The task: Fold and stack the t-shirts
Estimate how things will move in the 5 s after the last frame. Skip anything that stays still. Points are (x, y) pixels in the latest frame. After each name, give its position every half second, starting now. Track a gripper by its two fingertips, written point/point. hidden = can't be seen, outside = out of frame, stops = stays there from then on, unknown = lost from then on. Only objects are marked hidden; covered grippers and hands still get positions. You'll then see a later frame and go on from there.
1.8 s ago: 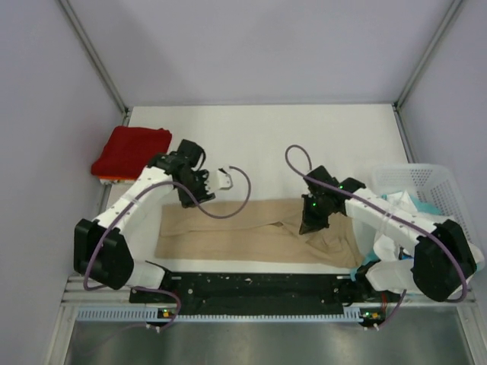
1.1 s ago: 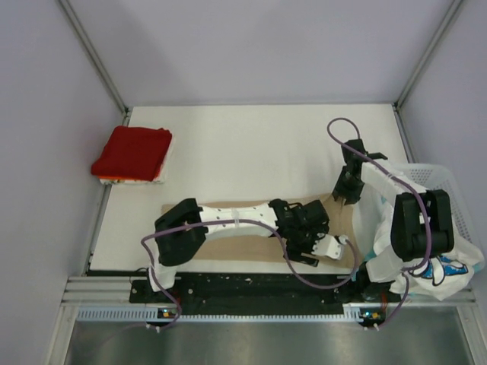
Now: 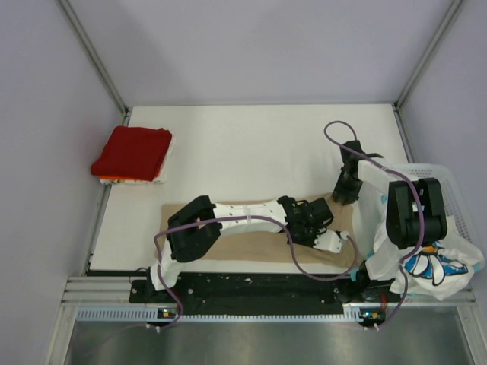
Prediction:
tan t-shirt: (261, 231) (261, 231) (261, 231) (261, 231) (255, 199) (255, 191) (251, 182) (263, 183) stops
robot's left gripper: (300, 240)/(300, 241) (293, 248)/(290, 256) (274, 220)/(273, 227) (183, 212)/(185, 215) (167, 220)/(170, 223) (171, 205)/(175, 209) (176, 213)/(179, 217) (198, 231)/(201, 243) (210, 237)/(206, 253) (209, 239)/(204, 252) (208, 251)/(208, 251)
robot's right gripper: (338, 201)/(344, 203) (338, 201)/(344, 203) (339, 187)/(344, 189) (332, 211)/(333, 212) (313, 156)/(313, 156) (317, 154)/(318, 154) (310, 152)/(311, 153) (293, 127)/(304, 130) (260, 226)/(262, 201) (262, 270)/(256, 253) (261, 265)/(261, 264)

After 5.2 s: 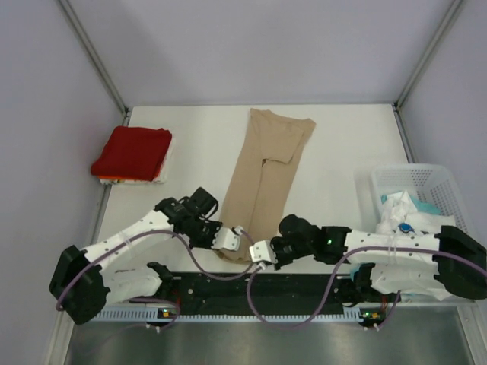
tan t-shirt: (265, 181) (268, 169) (269, 164) (269, 164) (269, 164) (270, 164) (270, 163) (266, 175) (259, 207) (256, 211) (259, 203)
robot's left gripper: (211, 247)/(211, 247) (226, 192)/(226, 192) (238, 168)/(238, 168) (239, 168)/(239, 169) (228, 155)/(232, 161) (234, 200)/(233, 209) (231, 204)/(231, 205) (224, 219)/(224, 219) (212, 248)/(212, 248) (234, 179)/(234, 179) (246, 167)/(246, 167)
robot's right gripper: (263, 257)/(262, 256) (277, 194)/(277, 194) (288, 180)/(288, 180) (291, 177)/(291, 177) (293, 172)/(299, 167) (280, 226)/(280, 216) (278, 219)/(277, 216) (274, 228)/(274, 227) (271, 257)/(271, 257) (291, 197)/(291, 196) (299, 187)/(299, 186)

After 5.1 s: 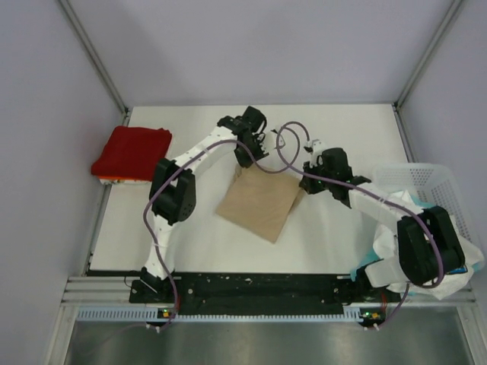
tan t-shirt: (260, 202) (264, 196) (264, 196) (263, 195) (261, 190) (260, 189) (260, 189) (240, 183) (201, 169) (160, 154) (143, 146)
robot's left gripper: (246, 163)/(247, 167) (226, 147)/(234, 155) (235, 164)/(252, 169) (246, 173)/(247, 173) (233, 163)/(244, 164) (223, 177)/(240, 176) (240, 174)/(245, 173) (227, 169)/(227, 169) (177, 149)/(177, 149) (147, 129)/(147, 129) (125, 116)/(125, 116)
robot's right gripper: (301, 184)/(302, 184) (300, 172)/(313, 173) (291, 183)/(303, 186) (286, 175)/(295, 178) (288, 169)/(301, 171) (287, 170)/(300, 172) (290, 170)/(303, 172) (299, 168)/(313, 167) (303, 173)/(318, 171) stops

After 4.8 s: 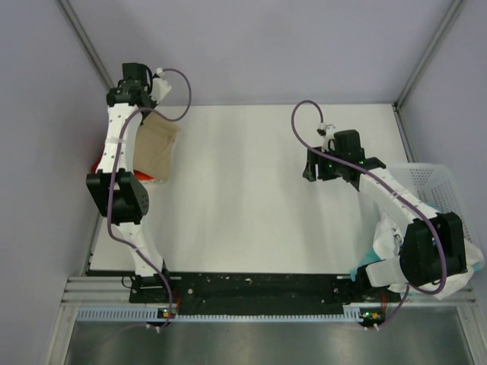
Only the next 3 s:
robot's left gripper: (132, 118)/(132, 118) (117, 112)/(117, 112) (89, 115)/(109, 129) (110, 124)/(131, 133) (107, 171)/(112, 172) (96, 176)/(114, 178) (135, 194)/(160, 203)
robot's right gripper: (304, 174)/(319, 172) (306, 176)/(321, 173) (306, 177)/(321, 175) (306, 178)/(321, 175) (305, 178)/(320, 175) (307, 177)/(323, 174) (314, 184)/(331, 182)

